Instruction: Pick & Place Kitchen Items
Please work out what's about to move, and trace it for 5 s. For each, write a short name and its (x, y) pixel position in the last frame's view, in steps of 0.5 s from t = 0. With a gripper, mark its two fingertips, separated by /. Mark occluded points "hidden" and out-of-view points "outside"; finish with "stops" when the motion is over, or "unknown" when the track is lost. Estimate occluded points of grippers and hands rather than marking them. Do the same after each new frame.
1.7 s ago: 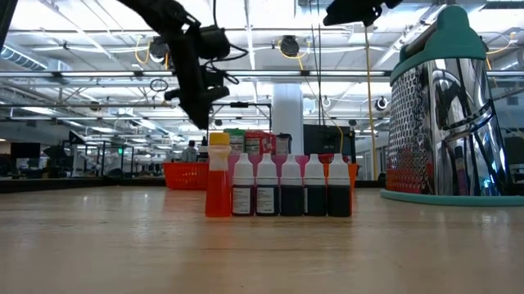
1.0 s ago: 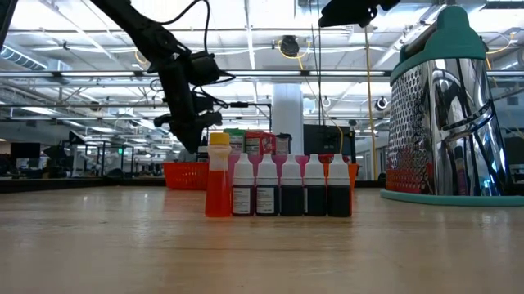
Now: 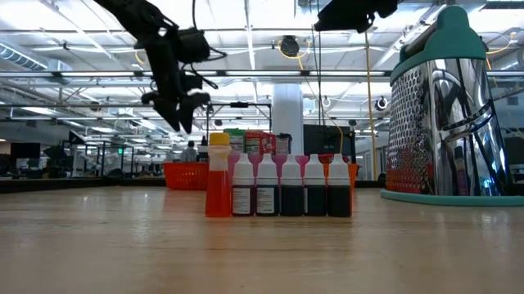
orange bottle with yellow cap: (219, 176) (219, 176) (219, 176) (219, 176) (219, 176) (219, 176) (215, 174) (207, 165) (200, 130) (196, 110) (187, 129)
robot's left gripper: (181, 132)/(191, 134) (199, 103)/(202, 96) (193, 75)/(183, 56) (192, 141)/(184, 129) (218, 152)/(213, 140) (234, 165)/(230, 155) (232, 166)/(231, 164) (221, 162)/(220, 160) (203, 95)/(203, 94) (201, 114)/(203, 114) (193, 128)/(195, 129)

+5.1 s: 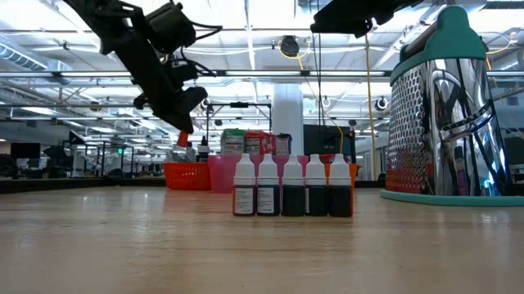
orange bottle with yellow cap: (186, 131) (187, 130) (189, 141) (191, 150) hidden hidden hidden hidden hidden hidden hidden
robot's left gripper: (192, 131)/(194, 132) (191, 130)/(194, 129) (194, 140)/(197, 140) (194, 141)/(201, 140) (192, 140)/(204, 139) (213, 133)/(222, 129) (225, 109)/(225, 95) (217, 81)/(214, 57) (235, 113)/(234, 90) (227, 133)/(225, 112) (242, 173)/(246, 161)

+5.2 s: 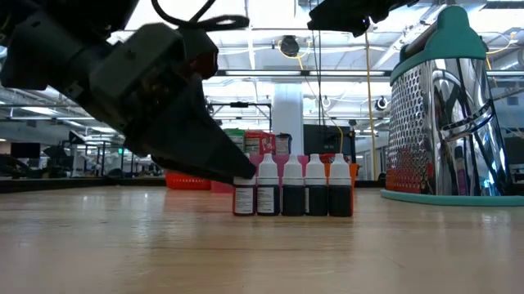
dark red dropper bottle with white cap: (245, 185) (246, 185) (227, 163) (201, 93) (197, 104) (192, 115) (192, 122) (194, 135) hidden hidden hidden
robot's left gripper: (245, 178)/(249, 168) (247, 173)/(247, 172) (229, 155)/(230, 153) (204, 87)/(206, 85) (203, 97)/(205, 97) (194, 113)/(196, 113) (191, 117)/(193, 116) (196, 134)/(199, 134) (199, 140)/(201, 140) (194, 141)/(206, 139) (208, 121)/(219, 114)

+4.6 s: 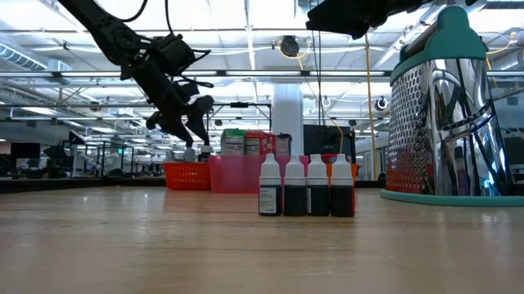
dark blue dropper bottle with white cap: (270, 185) (270, 185) (270, 185) (270, 185) (270, 185) (270, 185) (270, 185) (272, 185) (253, 160) (229, 122) (208, 74)
robot's left gripper: (195, 142)/(208, 139) (214, 113)/(224, 105) (227, 74)/(227, 55) (236, 64)/(225, 33) (262, 151)/(257, 139) (260, 169)/(260, 161) (271, 189)/(273, 184) (271, 189)/(271, 188) (268, 193)/(268, 192) (230, 118)/(230, 116) (214, 72)/(215, 71)

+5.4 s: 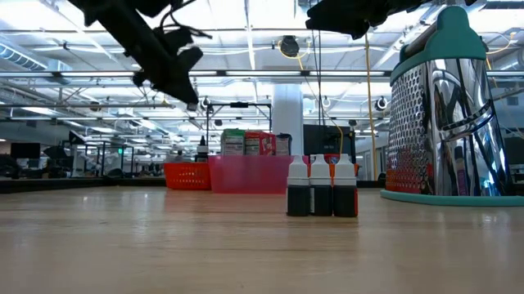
dark blue dropper bottle with white cap: (193, 100) (192, 109) (193, 121) (199, 136) (200, 137) (197, 137) hidden hidden hidden hidden hidden
robot's left gripper: (197, 102)/(199, 101) (188, 117)/(191, 116) (196, 122)/(199, 121) (200, 140)/(204, 139) (200, 139)/(205, 139) (195, 138)/(200, 138) (193, 140)/(197, 140) (190, 143)/(204, 140) (204, 142)/(216, 136) (213, 123)/(225, 116) (213, 122)/(224, 115)
robot's right gripper: (305, 13)/(305, 22) (305, 13)/(305, 22) (305, 13)/(305, 22) (306, 14)/(305, 23) (306, 15)/(305, 24) (306, 15)/(306, 24) (306, 15)/(306, 24) (306, 15)/(306, 24) (305, 9)/(305, 20) (300, 0)/(292, 15) (303, 41)/(290, 56)

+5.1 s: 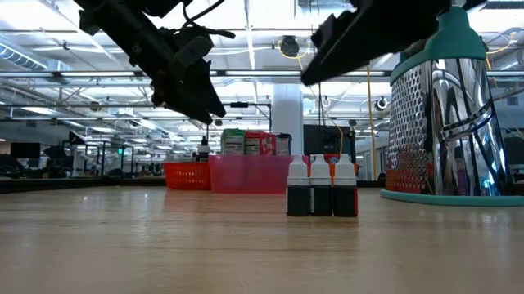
dark dropper bottle with white cap: (298, 185) (298, 185) (298, 185) (295, 186) (284, 186) stops
dark dropper bottle with red label: (345, 185) (345, 185) (345, 185) (346, 186) (350, 186) (351, 165) (320, 86) (289, 49) (272, 49) (269, 53) (273, 54)
robot's left gripper: (213, 122)/(225, 114) (213, 121)/(225, 114) (213, 121)/(225, 114) (213, 121)/(225, 114) (213, 121)/(225, 113) (214, 120)/(226, 112) (229, 102)/(240, 92) (251, 67)/(258, 51) (261, 68)/(269, 51) (270, 70)/(274, 62) (270, 70)/(272, 68)
robot's right gripper: (312, 69)/(298, 81) (341, 131)/(327, 137) (343, 153)/(332, 157) (347, 186)/(335, 188) (338, 188)/(332, 189) (343, 167)/(339, 168) (308, 72)/(308, 77) (278, 43)/(279, 47) (265, 48)/(266, 52) (264, 50)/(265, 54) (266, 54)/(268, 62)

